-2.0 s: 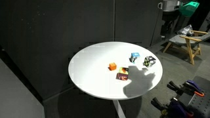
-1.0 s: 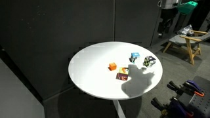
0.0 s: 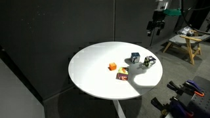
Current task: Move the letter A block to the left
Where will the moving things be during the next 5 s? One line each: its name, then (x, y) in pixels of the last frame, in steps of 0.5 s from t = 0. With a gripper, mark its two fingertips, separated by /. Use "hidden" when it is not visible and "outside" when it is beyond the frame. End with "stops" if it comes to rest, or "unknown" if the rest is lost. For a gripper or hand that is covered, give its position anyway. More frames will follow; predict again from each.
gripper: (158, 36)/(150, 37) (156, 39)/(147, 40) (153, 42)/(146, 44) (150, 46)/(143, 47) (149, 46)/(142, 48) (150, 47)/(143, 49) (152, 50)/(145, 52) (152, 53)/(145, 55) (153, 55)/(146, 57) (153, 56)/(146, 58) (153, 57)/(146, 59)

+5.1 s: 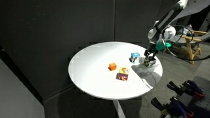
black letter A block: (150, 62) (150, 62) (150, 62) (150, 61) (151, 59) (151, 59) (151, 60) (151, 61) (150, 62) (149, 60) (146, 58)
gripper: (153, 57)/(146, 59) (153, 58)/(146, 59) (152, 58)/(147, 60) (151, 58)/(149, 59) (151, 56)/(150, 57) (152, 56)/(151, 57) (151, 58)/(151, 59) (150, 59)/(150, 59) (150, 59)/(150, 59) (148, 58)/(149, 58) (146, 55)/(146, 56)

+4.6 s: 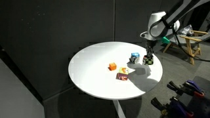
black letter A block: (148, 60) (146, 58) (142, 60) (138, 63) (138, 67) (139, 69) stops
gripper: (148, 57)/(148, 58) (145, 54)/(146, 55) (141, 56)/(142, 57) (139, 60)/(140, 60) (138, 64)/(139, 65) (138, 65)/(141, 67) (138, 59)/(143, 66) (142, 53)/(145, 60) (146, 50)/(146, 56) (148, 50)/(147, 56) (148, 50)/(147, 57)

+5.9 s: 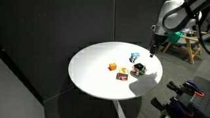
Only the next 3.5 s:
gripper: (156, 53)/(151, 57) (164, 48)/(159, 53) (170, 44)/(165, 47) (175, 42)/(169, 45) (177, 41)/(171, 45) (178, 38)/(173, 41) (187, 36)/(181, 39) (190, 34)/(185, 36)

